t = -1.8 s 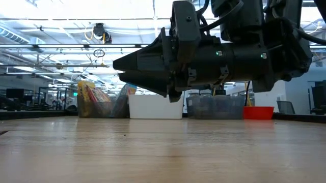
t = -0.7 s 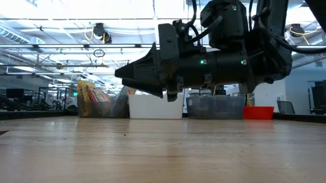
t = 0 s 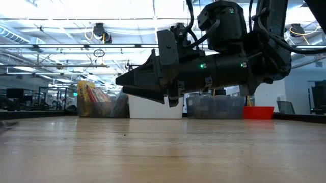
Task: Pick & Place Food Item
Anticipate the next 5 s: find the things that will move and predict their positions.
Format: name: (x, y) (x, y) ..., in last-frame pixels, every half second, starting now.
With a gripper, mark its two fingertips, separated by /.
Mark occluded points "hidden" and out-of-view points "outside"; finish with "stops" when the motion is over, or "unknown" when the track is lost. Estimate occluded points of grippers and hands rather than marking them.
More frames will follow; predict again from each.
brown and orange snack bag: (1, 128) (2, 129) (2, 130) (11, 95) (25, 35) (46, 16) (43, 120) stops
robot's left gripper: outside outside outside outside outside outside (44, 16)/(44, 15) (61, 32)/(60, 30) (64, 48)/(60, 44) (47, 55)/(36, 52) (43, 66)/(30, 65)
robot's right gripper: (117, 82)/(123, 89) (117, 83)/(123, 90) (117, 83)/(123, 90) (117, 83)/(123, 90) (117, 83)/(123, 90) (116, 19)/(117, 34) (115, 17)/(118, 36) (81, 61)/(92, 65) (83, 100)/(92, 87) (83, 109)/(89, 104) (99, 102)/(103, 109)

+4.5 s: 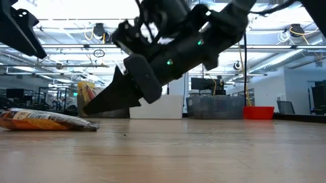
brown and orange snack bag: (43, 120) (43, 120) (43, 120) (43, 120) (43, 120) (43, 120) (43, 120) (43, 120) (42, 120) (40, 119) (60, 107)
robot's left gripper: (46, 56)/(35, 53) (43, 66)/(30, 66) (47, 65)/(36, 64) (57, 64)/(50, 65) (74, 94)/(66, 99) (99, 96)/(91, 88) (102, 119)/(96, 110) (87, 128)/(81, 118) (75, 128)/(72, 125) (77, 127)/(77, 126) (97, 109)/(97, 109)
robot's right gripper: (84, 109)/(90, 105) (100, 103)/(104, 110) (102, 104)/(106, 114) (102, 105)/(107, 115) (106, 108)/(110, 117) (138, 117)/(138, 119) (172, 72)/(170, 79) (173, 73)/(170, 81) (173, 74)/(170, 82) (173, 75)/(170, 82) (174, 80)/(172, 87)

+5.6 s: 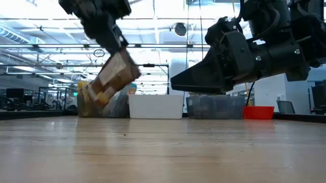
brown and orange snack bag: (113, 77) (118, 68) (122, 59) (124, 56) (124, 61) (125, 63) (141, 73) (175, 71) (213, 55) (222, 71) (221, 86)
robot's left gripper: (118, 53)/(118, 53) (133, 14)/(133, 14) (134, 19)/(134, 19) (133, 27)/(133, 27) (132, 32)/(132, 32) (133, 35)/(132, 34) (140, 40)/(135, 33) (131, 67)/(125, 61) (142, 53)/(138, 47) (142, 41)/(135, 34) (155, 59)/(153, 54)
robot's right gripper: (171, 83)/(172, 88) (165, 51)/(167, 59) (138, 25)/(143, 34) (131, 26)/(137, 35) (134, 35)/(136, 37) (137, 42)/(137, 42) (141, 53)/(141, 53) (181, 55)/(181, 55) (213, 41)/(213, 41) (222, 57)/(222, 57) (219, 73)/(219, 73)

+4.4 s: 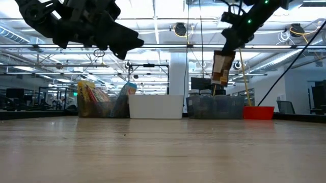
brown and orange snack bag: (223, 68) (221, 83) (220, 99) stops
robot's left gripper: (143, 43)/(137, 35) (152, 60)/(149, 55) (156, 61)/(155, 57) (155, 63)/(155, 59) (155, 65)/(154, 61) (155, 65)/(154, 61) (155, 65)/(154, 61) (154, 69)/(154, 67) (148, 82)/(146, 79) (131, 70)/(120, 61) (126, 56)/(114, 43)
robot's right gripper: (221, 54)/(221, 54) (220, 69)/(220, 69) (218, 85)/(218, 85) (215, 93)/(215, 93) (217, 95)/(217, 95) (216, 95)/(217, 95) (216, 82)/(218, 81) (215, 56)/(218, 59) (235, 46)/(236, 55) (271, 76)/(272, 86) (321, 102)/(320, 113)

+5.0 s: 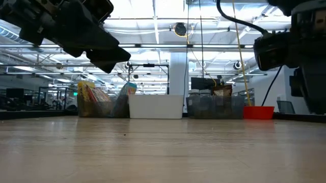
orange and white snack bag: hidden hidden hidden hidden hidden hidden hidden hidden (307, 107) (241, 99) (180, 92)
robot's left gripper: (126, 56)/(114, 43) (131, 53)/(120, 41) (138, 46)/(131, 31) (137, 45)/(129, 30) (137, 44)/(128, 30) (138, 46)/(131, 32) (138, 46)/(131, 32) (138, 46)/(132, 32) (142, 49)/(136, 37) (145, 51)/(141, 41) (147, 29)/(145, 20)
robot's right gripper: (321, 102)/(320, 113) (318, 100)/(312, 109) outside/(321, 101) outside outside outside outside outside (306, 101)/(306, 101) (194, 69)/(194, 69) (171, 54)/(171, 54)

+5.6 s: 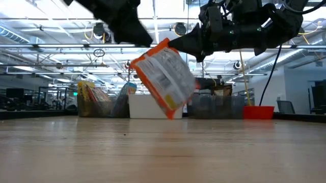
orange and white snack bag: (165, 77) (162, 76) (163, 75) (162, 76) (162, 76) (156, 77) (146, 79) (132, 55) (124, 60) (115, 67) (113, 73)
robot's left gripper: (150, 47)/(152, 42) (153, 39)/(156, 32) (155, 58)/(158, 52) (156, 57)/(157, 54) (156, 56)/(156, 56) (158, 54)/(158, 54) (143, 60)/(143, 60) (131, 40)/(131, 40) (119, 46)/(119, 46) (114, 54)/(114, 54) (112, 64)/(112, 64)

